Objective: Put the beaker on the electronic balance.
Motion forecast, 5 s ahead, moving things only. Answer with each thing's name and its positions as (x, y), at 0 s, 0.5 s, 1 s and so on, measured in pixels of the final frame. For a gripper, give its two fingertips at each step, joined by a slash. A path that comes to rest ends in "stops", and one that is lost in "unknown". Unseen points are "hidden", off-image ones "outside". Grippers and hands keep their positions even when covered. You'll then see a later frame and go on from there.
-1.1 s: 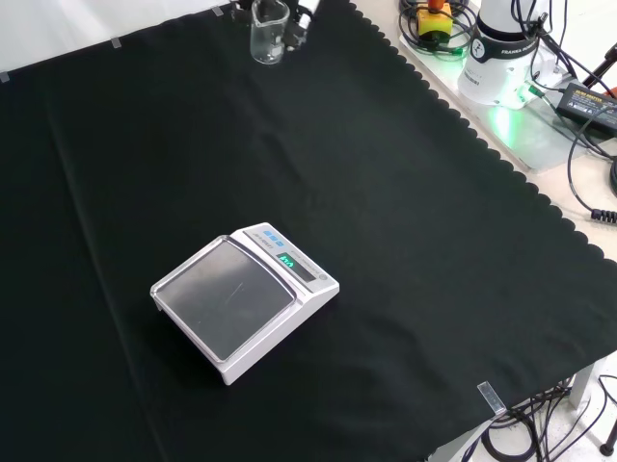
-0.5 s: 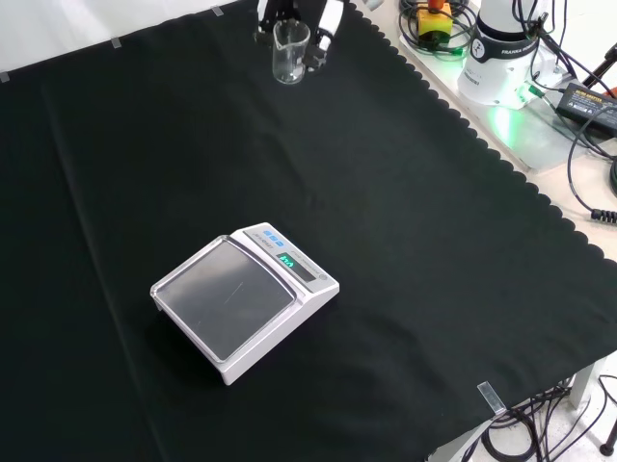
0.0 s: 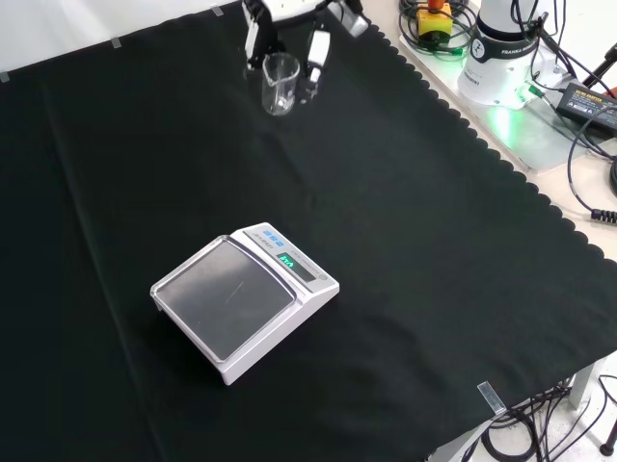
clear glass beaker: (280, 84) (262, 135) (246, 197) (253, 247) (246, 260) (233, 257) (223, 262) (220, 264) (216, 266) stops
robot gripper: (253, 77)/(304, 98) (234, 130)/(290, 148) (217, 197)/(276, 211) (224, 247)/(280, 260) (218, 261)/(271, 275) (206, 257)/(254, 270) (193, 260)/(244, 274) (176, 257)/(243, 274) (160, 253)/(242, 274) (145, 235)/(238, 253) (135, 196)/(228, 201)

